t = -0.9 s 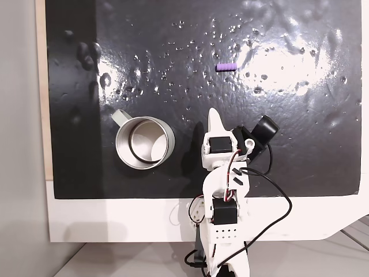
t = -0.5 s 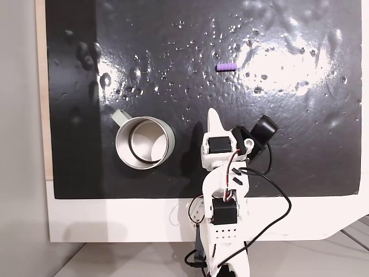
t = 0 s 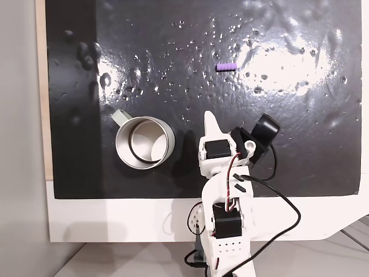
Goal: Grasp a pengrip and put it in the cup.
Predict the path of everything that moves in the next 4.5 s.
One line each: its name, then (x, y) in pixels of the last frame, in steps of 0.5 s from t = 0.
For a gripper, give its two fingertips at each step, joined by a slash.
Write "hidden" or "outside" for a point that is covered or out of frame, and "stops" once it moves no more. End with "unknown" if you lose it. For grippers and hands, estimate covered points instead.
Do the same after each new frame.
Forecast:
purple pen grip: (227, 68) (227, 68) (227, 68) hidden hidden hidden (229, 54) hidden hidden hidden
gripper: (212, 113)/(212, 113) (216, 95)/(217, 82) (238, 74)/(243, 42) (228, 83)/(231, 56) (228, 78)/(229, 56) (230, 77)/(231, 76) (243, 55)/(243, 54) (190, 76)/(190, 75) (148, 126)/(148, 125) (141, 145)/(115, 127)

